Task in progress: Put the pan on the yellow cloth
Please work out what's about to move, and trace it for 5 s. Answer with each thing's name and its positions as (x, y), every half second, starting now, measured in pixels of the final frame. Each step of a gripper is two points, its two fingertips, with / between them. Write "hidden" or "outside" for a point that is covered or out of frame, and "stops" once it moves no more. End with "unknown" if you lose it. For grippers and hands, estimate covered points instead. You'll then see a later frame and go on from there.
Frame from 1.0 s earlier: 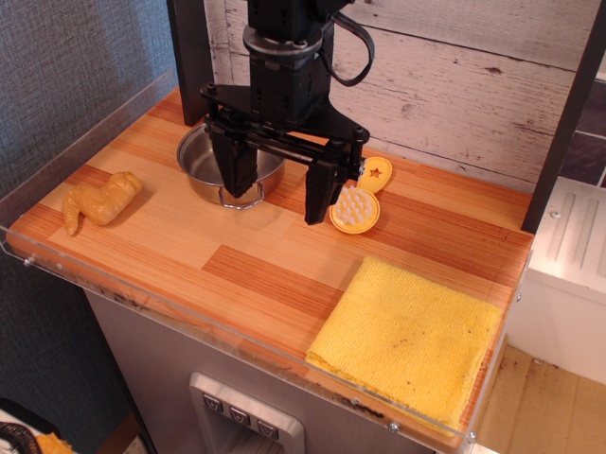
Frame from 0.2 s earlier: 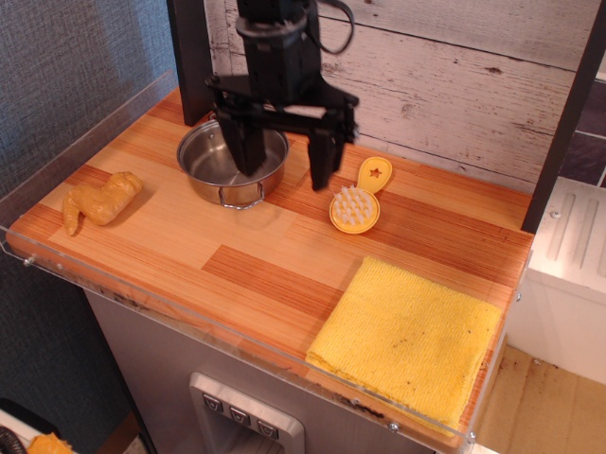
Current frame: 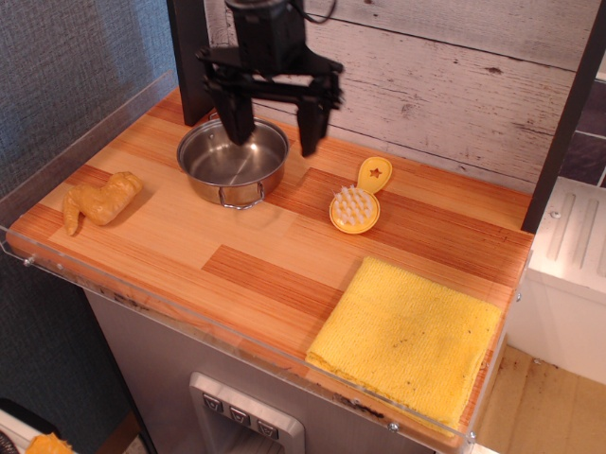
silver metal pan: (233, 162) (233, 162) (233, 162) (232, 162) (229, 162) (221, 161) (244, 125) (330, 197) (377, 283) (380, 293) (388, 304)
black robot gripper: (241, 143)/(309, 155) (243, 150)/(307, 163) (246, 158)/(306, 171) (240, 174)/(293, 188) (253, 182)/(280, 193) (264, 178)/(277, 184) (289, 137)/(300, 143) (383, 216)/(398, 222) (436, 310)/(454, 319) (435, 321)/(453, 329) (443, 337)/(460, 345)

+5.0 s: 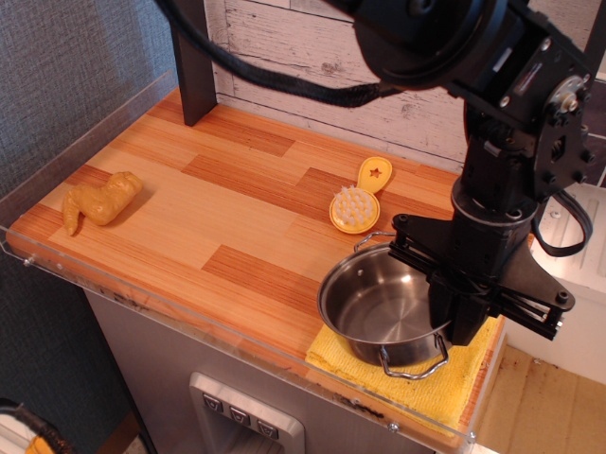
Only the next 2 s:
silver metal pan: (388, 304) (393, 312) (411, 323) stops
black robot gripper: (443, 337)/(460, 345) (428, 326)/(459, 338) (367, 261)/(454, 290) (299, 227)/(378, 251) (256, 204)/(329, 225)

